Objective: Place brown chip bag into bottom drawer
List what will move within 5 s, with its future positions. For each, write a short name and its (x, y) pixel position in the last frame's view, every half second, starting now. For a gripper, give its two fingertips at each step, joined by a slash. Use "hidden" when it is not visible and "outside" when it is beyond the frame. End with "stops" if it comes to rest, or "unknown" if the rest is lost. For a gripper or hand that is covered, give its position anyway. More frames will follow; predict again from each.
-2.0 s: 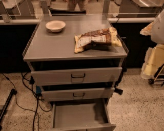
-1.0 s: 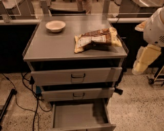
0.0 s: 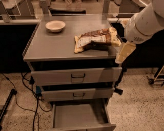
robot gripper: (118, 62)/(121, 23) (117, 62)/(120, 22) (113, 60)/(115, 22) (106, 56)/(107, 20) (101, 52)/(102, 19) (101, 51)/(102, 20) (100, 52)/(101, 22) (99, 50)/(100, 25) (99, 47)/(100, 28) (98, 44)/(100, 32) (100, 42)/(101, 33)

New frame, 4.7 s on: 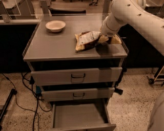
brown chip bag: (97, 38) (100, 39) (102, 39) (107, 41) (115, 46) (117, 47) (122, 49) (125, 62) (117, 80) (116, 82) (111, 87)
robot gripper: (98, 42)/(99, 33) (101, 41)/(102, 33) (103, 40)/(104, 33) (108, 41)/(108, 34) (117, 47)/(116, 37) (119, 48)/(119, 38) (124, 51)/(123, 39) (127, 63)/(126, 51) (120, 81)/(120, 70) (120, 82)/(119, 72) (116, 88)/(115, 77)

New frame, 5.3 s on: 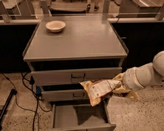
brown chip bag: (108, 90) (105, 93) (103, 96) (100, 99) (96, 104) (96, 105) (96, 106) (93, 108) (92, 110) (90, 111) (88, 111)
robot gripper: (112, 91)/(112, 82) (110, 94)/(109, 84) (107, 97)/(106, 88) (104, 100)/(103, 92) (99, 105)/(99, 98) (100, 106)/(99, 99) (99, 108)/(99, 101) (97, 110)/(97, 103) (95, 112)/(95, 105) (93, 113)/(93, 107) (91, 113)/(91, 107)

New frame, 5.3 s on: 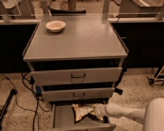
brown chip bag: (87, 111) (86, 111) (84, 110) (82, 109) (81, 108) (81, 108) (81, 109) (81, 110) stops
robot gripper: (90, 113)/(90, 107) (89, 112)/(89, 107) (87, 112)/(87, 106) (86, 110)/(85, 105) (84, 108)/(84, 103) (84, 108)/(84, 103) (84, 110)/(84, 101) (84, 113)/(85, 100) (84, 114)/(86, 100) (84, 115)/(86, 101) (87, 116)/(90, 101)

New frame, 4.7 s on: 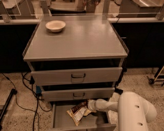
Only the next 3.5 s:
robot gripper: (85, 115)/(87, 101) (88, 117)/(92, 101) (91, 118)/(96, 100) (94, 117)/(100, 101) (98, 112)/(102, 104) (111, 108)/(113, 101) (124, 104)/(123, 98) (124, 105)/(124, 98)

